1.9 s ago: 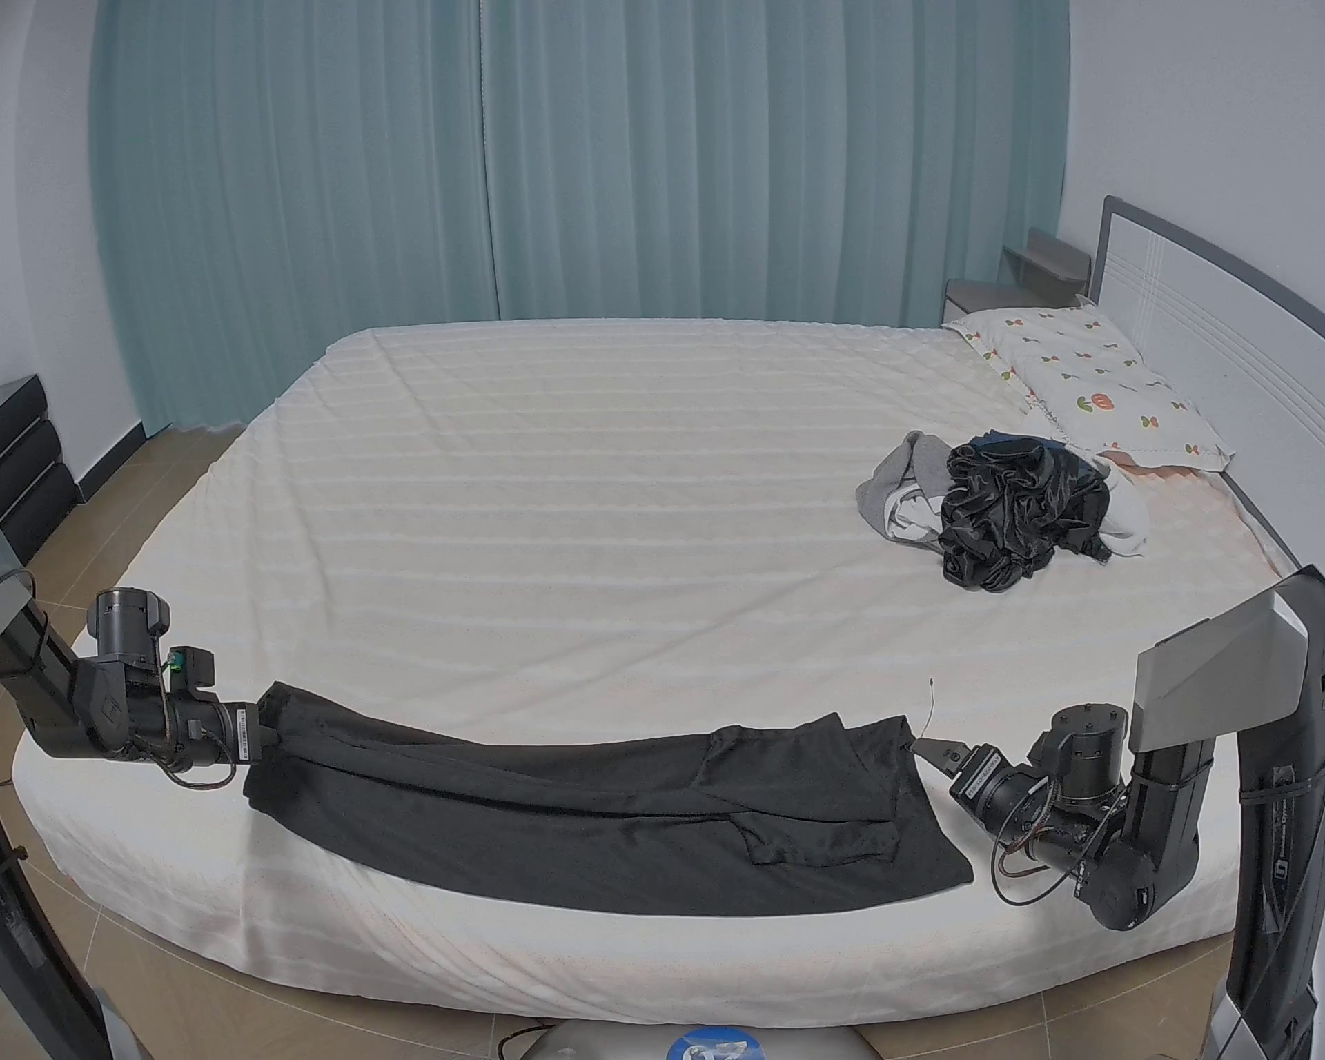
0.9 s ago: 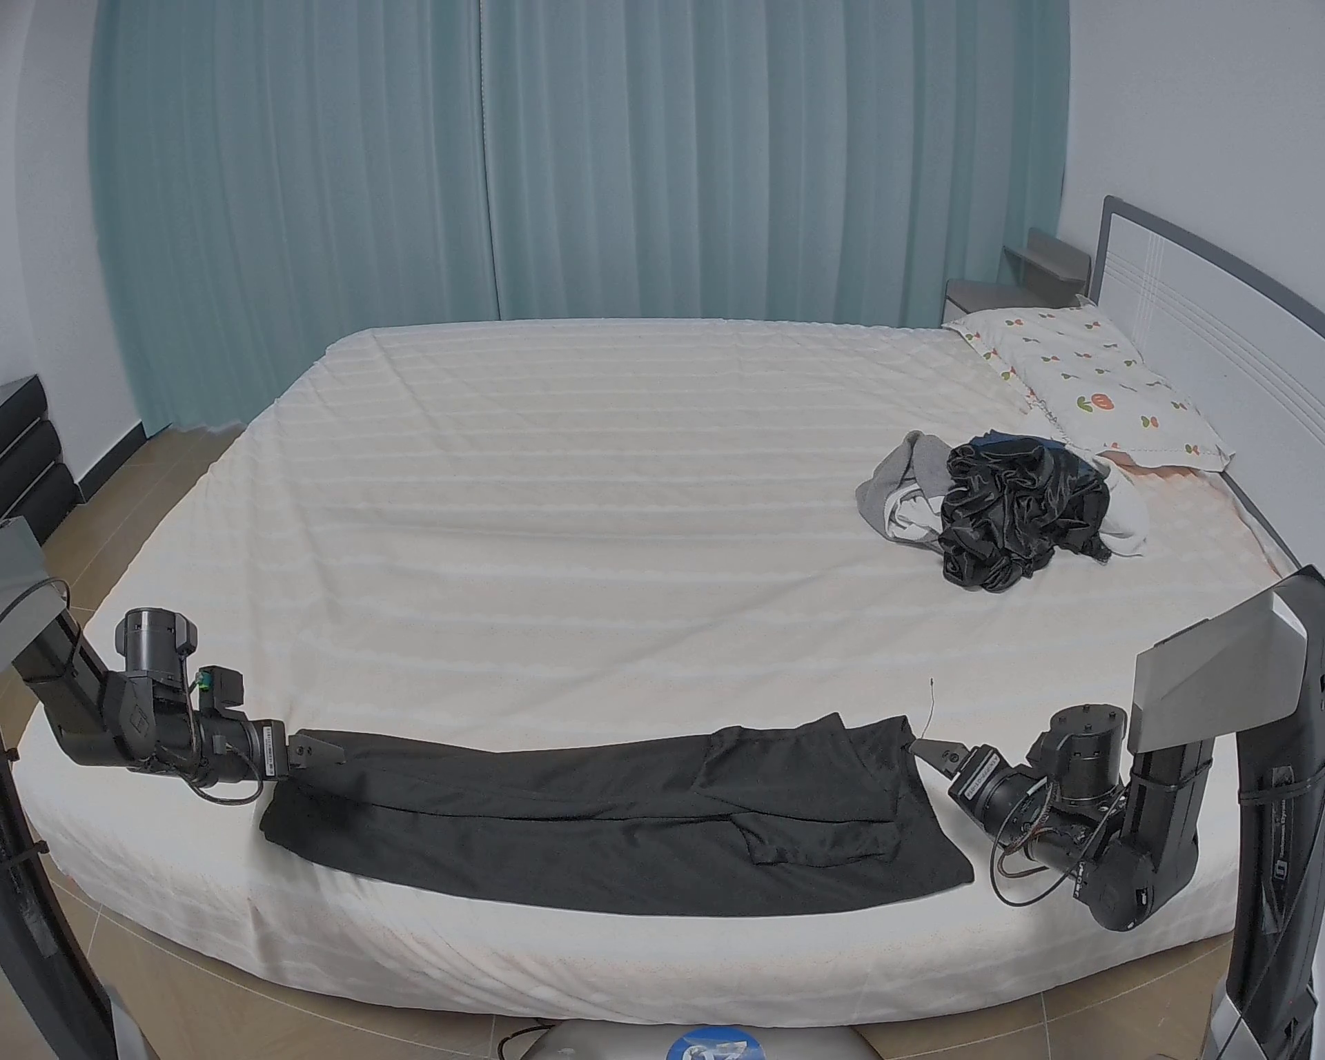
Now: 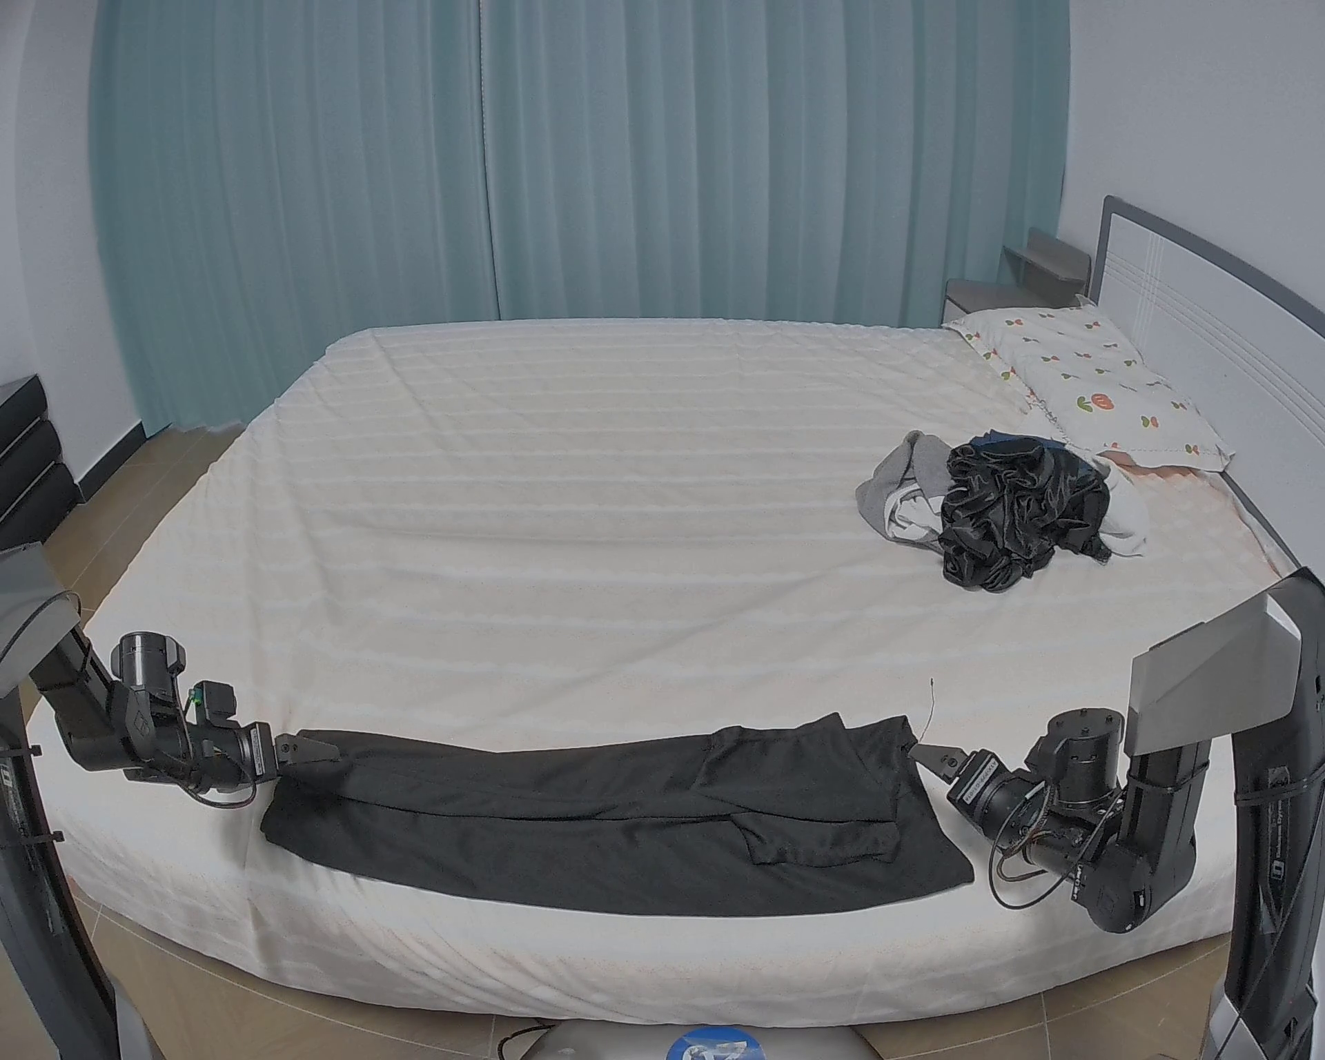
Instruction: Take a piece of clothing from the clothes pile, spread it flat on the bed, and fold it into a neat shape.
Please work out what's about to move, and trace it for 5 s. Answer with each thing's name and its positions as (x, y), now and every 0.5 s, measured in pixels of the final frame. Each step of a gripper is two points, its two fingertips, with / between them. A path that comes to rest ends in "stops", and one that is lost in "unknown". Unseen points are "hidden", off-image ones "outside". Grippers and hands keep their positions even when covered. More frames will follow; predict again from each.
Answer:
black trousers: (638, 820) (638, 820) (636, 820) (627, 818) (605, 813) (607, 816) (615, 816) stops
robot's left gripper: (289, 769)/(337, 753) (292, 778)/(340, 766) (310, 775)/(314, 774) (288, 758)/(291, 756) (258, 741)/(260, 739) (279, 745)/(282, 743) (326, 742)/(330, 739) (317, 752)/(363, 734) (304, 749)/(370, 728) (335, 754)/(341, 752) (329, 742)/(336, 740)

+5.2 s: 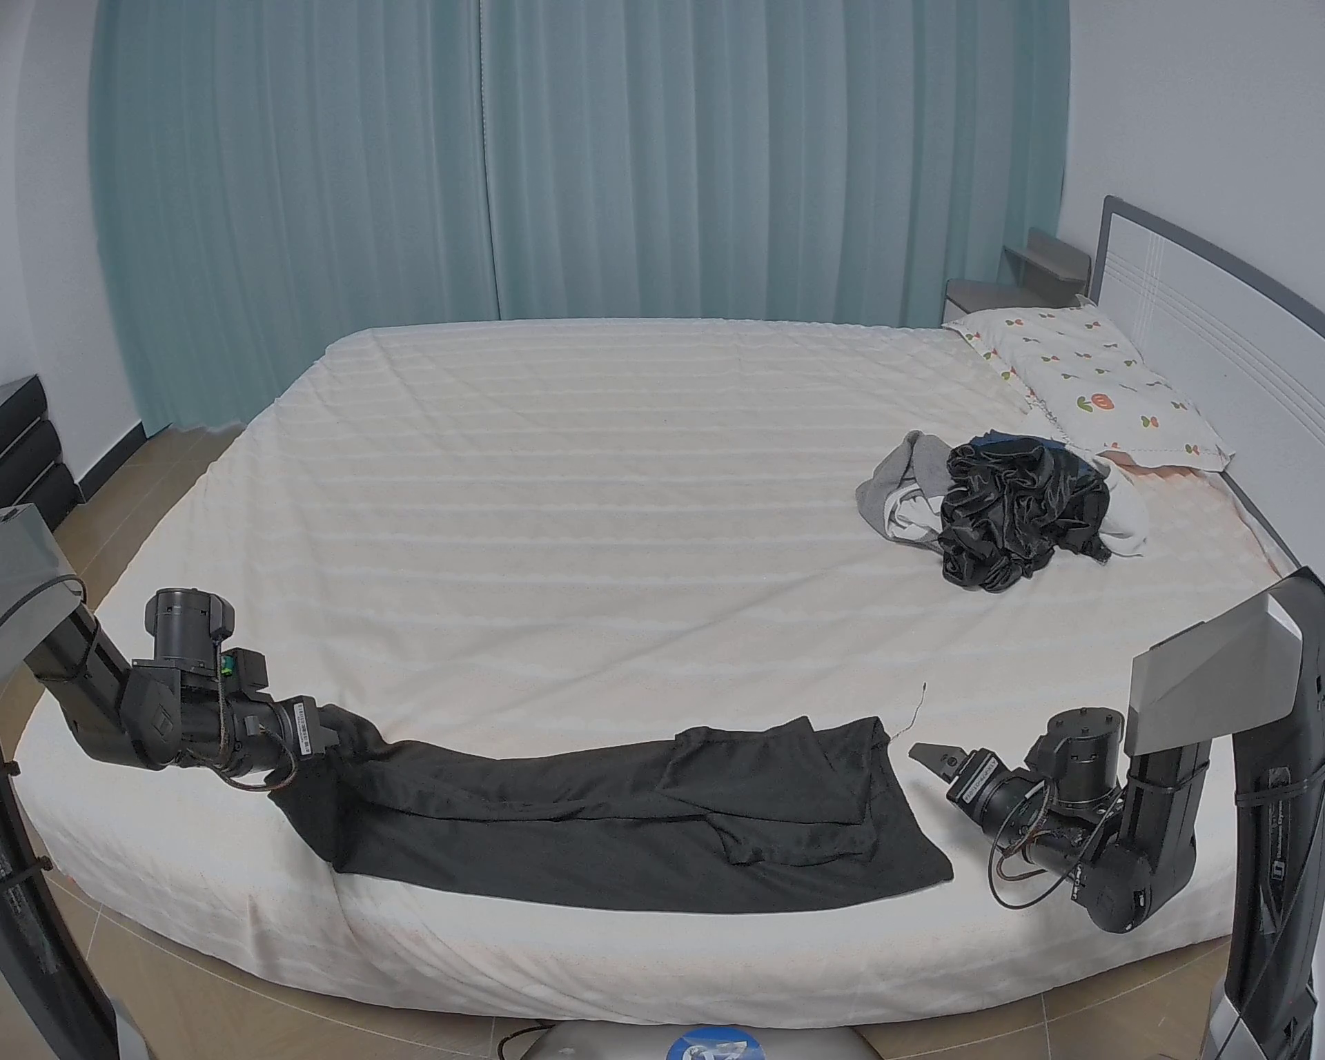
black trousers: (617, 818) (619, 785) (602, 776) (582, 772) (544, 772) (499, 779) (487, 787) (489, 788) (491, 788) (505, 790) (575, 792)
robot's left gripper: (330, 739)/(336, 738) (332, 729)/(338, 727) (374, 710)/(380, 707) (423, 706)/(430, 703) (519, 693)/(527, 690) (575, 702)/(583, 699) (550, 731)/(640, 695) (557, 697)/(625, 622) (452, 734)/(498, 651) (411, 739)/(444, 653) (359, 723)/(385, 636)

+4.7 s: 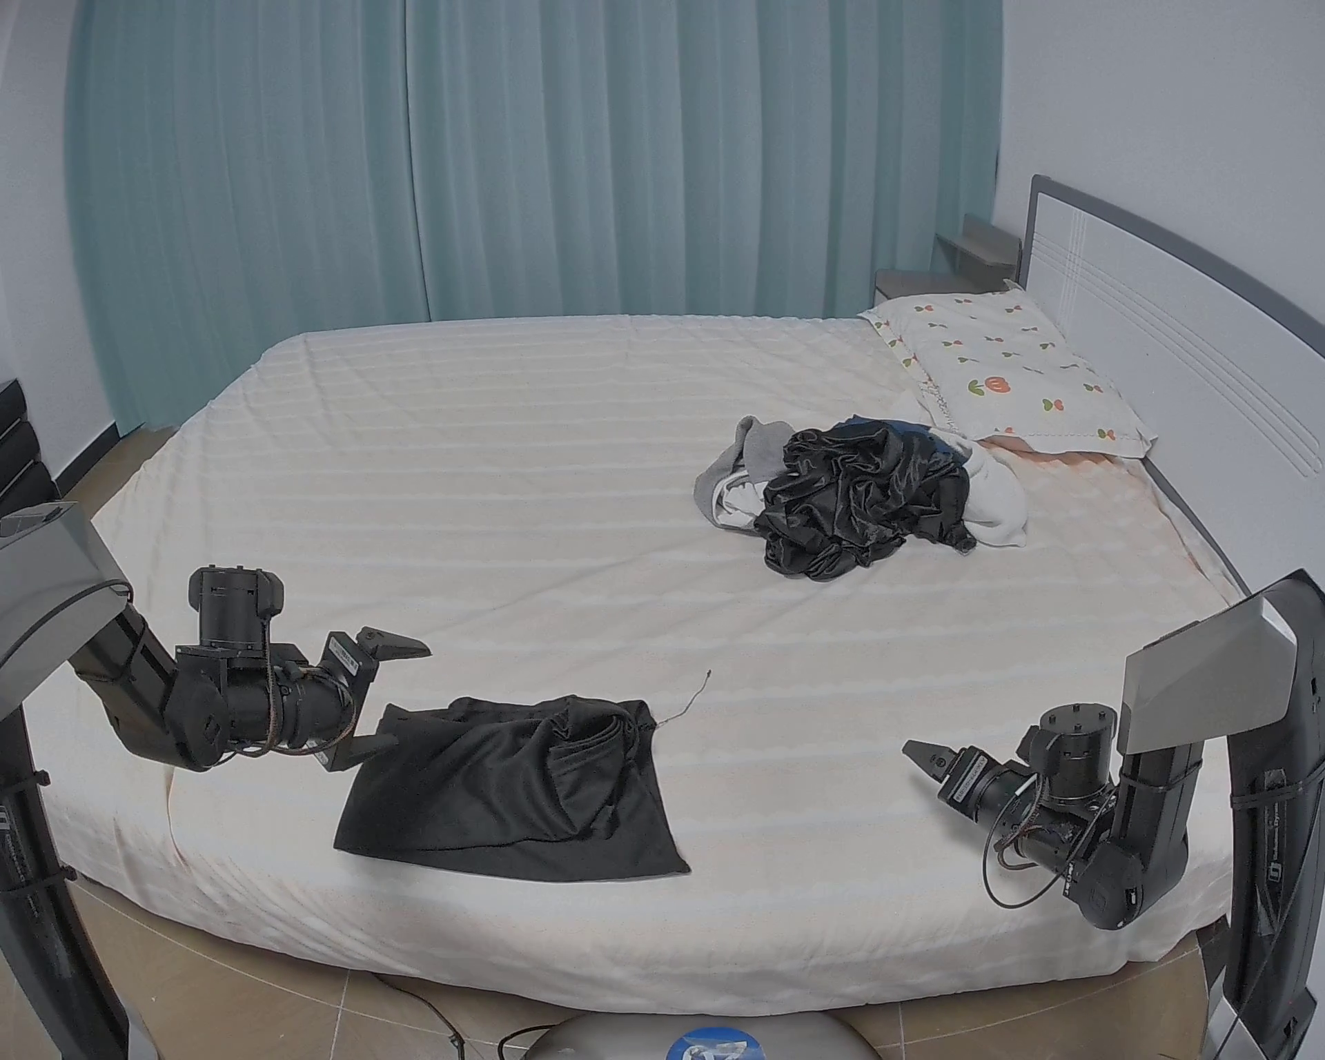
black trousers: (516, 791) (605, 792) (704, 791) (737, 793) (745, 796) (753, 799) (754, 799) (754, 799) (755, 800) (759, 801) (764, 812)
robot's left gripper: (388, 734)/(419, 648) (360, 724)/(386, 637) (374, 735)/(401, 650) (381, 746)/(414, 665) (384, 751)/(418, 670) (385, 752)/(419, 672) (386, 751)/(419, 672) (387, 752)/(421, 672) (388, 752)/(422, 672) (386, 751)/(420, 671) (391, 743)/(423, 660)
robot's right gripper: (911, 738)/(968, 778) (903, 725)/(964, 761) (825, 724)/(907, 733) (807, 737)/(899, 731) (872, 761)/(961, 755) (922, 758)/(1000, 759) (898, 726)/(964, 744) (883, 766)/(935, 779) (925, 797)/(929, 798) (947, 812)/(950, 812) (920, 793)/(978, 806)

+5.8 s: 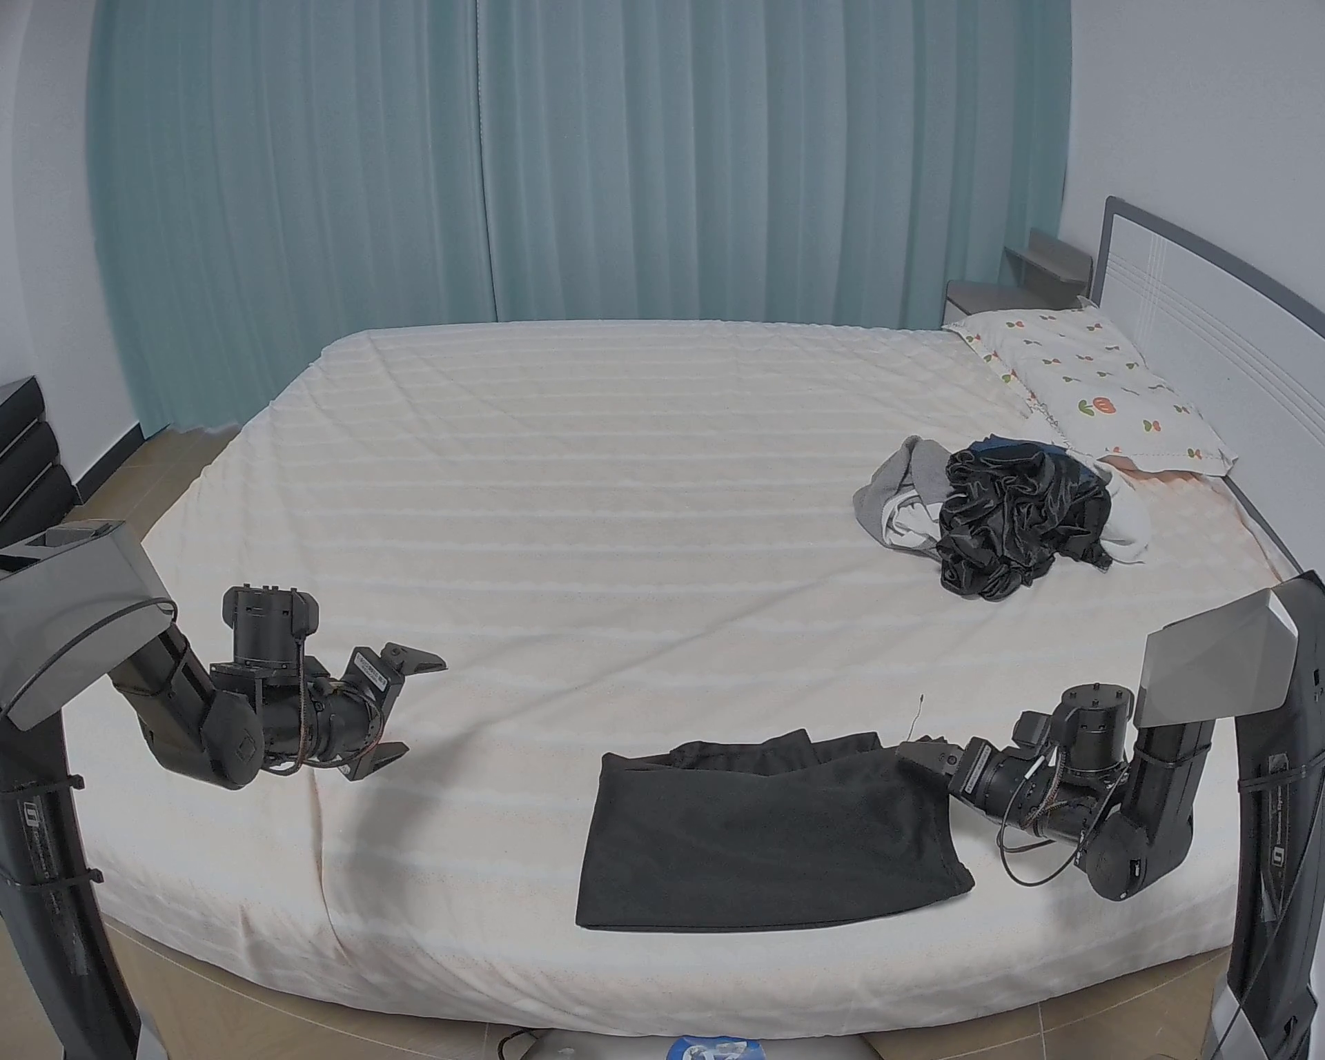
black trousers: (770, 832) (770, 832) (776, 831) (777, 832) (776, 832) (776, 832) (776, 823) (775, 812) (774, 802) (740, 799) (673, 806)
robot's left gripper: (409, 745)/(444, 666) (409, 747)/(445, 668) (409, 748)/(445, 668) (409, 748)/(445, 668) (409, 749)/(445, 669) (407, 751)/(444, 672) (409, 752)/(446, 673) (412, 756)/(452, 678) (423, 748)/(463, 671) (471, 762)/(518, 686) (477, 772)/(542, 718)
robot's right gripper: (909, 741)/(940, 764) (947, 731)/(949, 734) (952, 722)/(954, 724) (933, 708)/(974, 750) (916, 801)/(963, 826) (938, 858)/(941, 859) (919, 855)/(965, 862) (937, 758)/(974, 798) (958, 709)/(988, 757) stops

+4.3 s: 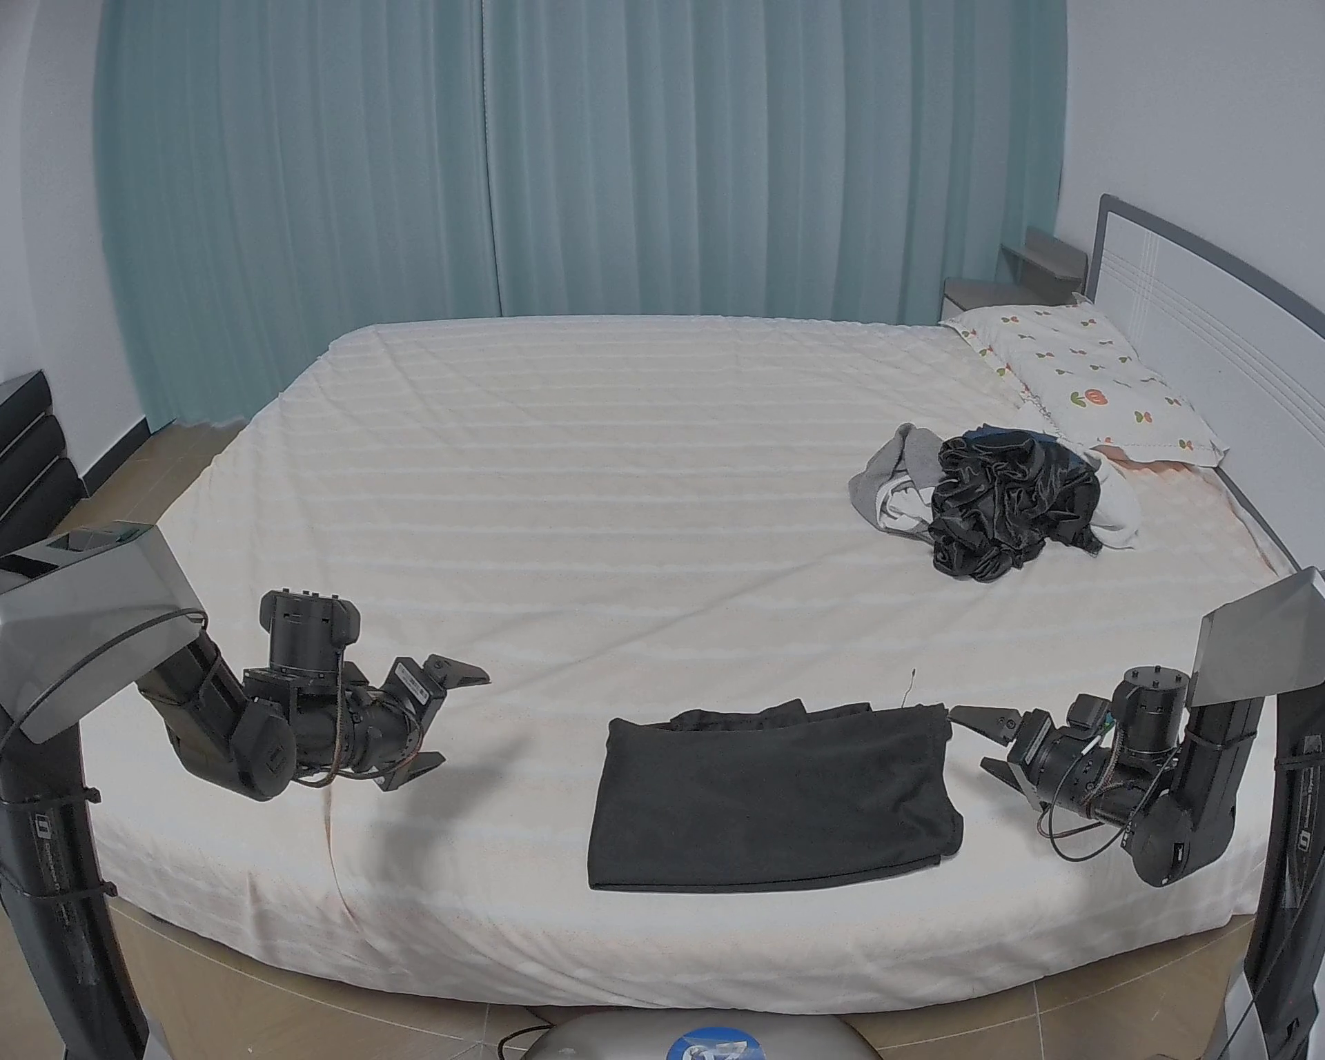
black trousers: (774, 797) (689, 801) (648, 814) (648, 814) (648, 814) (640, 813) (629, 812) (623, 812) (623, 813) (625, 815) (634, 821)
robot's left gripper: (451, 757)/(495, 680) (490, 766)/(547, 700) (443, 780)/(510, 730) (462, 781)/(530, 745) (469, 801)/(538, 772) (496, 796)/(501, 794) (478, 781)/(483, 778) (466, 780)/(470, 777) (464, 781)/(468, 778) (464, 785)/(468, 782) (466, 800)/(477, 793)
robot's right gripper: (960, 705)/(990, 753) (958, 710)/(989, 759) (953, 718)/(984, 766) (945, 723)/(977, 770) (944, 724)/(976, 771) (942, 725)/(974, 772) (944, 724)/(977, 770) (942, 727)/(975, 774) (941, 730)/(975, 776) (937, 733)/(972, 779) (928, 737)/(964, 782)

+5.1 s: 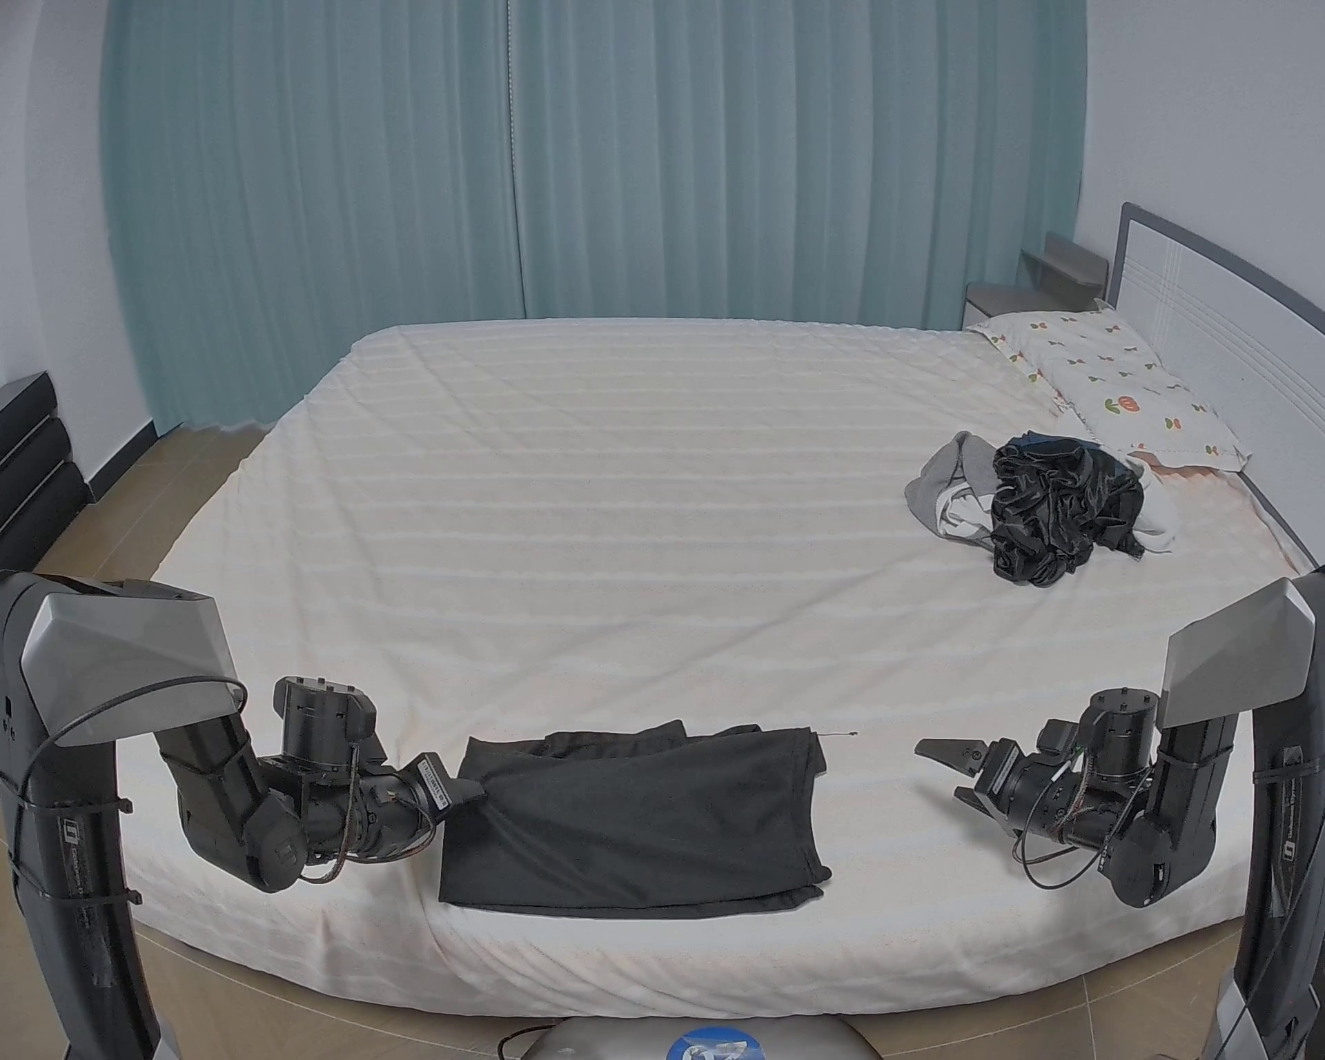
robot's left gripper: (457, 804)/(487, 782) (455, 757)/(515, 708) (480, 750)/(484, 747) (460, 739)/(463, 736) (460, 742)/(463, 739) (460, 742)/(463, 739) (461, 744)/(464, 741) (462, 743)/(465, 740) (462, 742)/(465, 739) (461, 746)/(464, 743) (431, 767)/(485, 711)
robot's right gripper: (923, 738)/(960, 782) (881, 741)/(923, 781) (852, 717)/(899, 756) (803, 706)/(853, 742) (796, 714)/(815, 727) (814, 705)/(816, 707) (783, 704)/(832, 733) (794, 740)/(799, 743) (811, 721)/(814, 723) (804, 724)/(817, 732) (815, 681)/(866, 713)

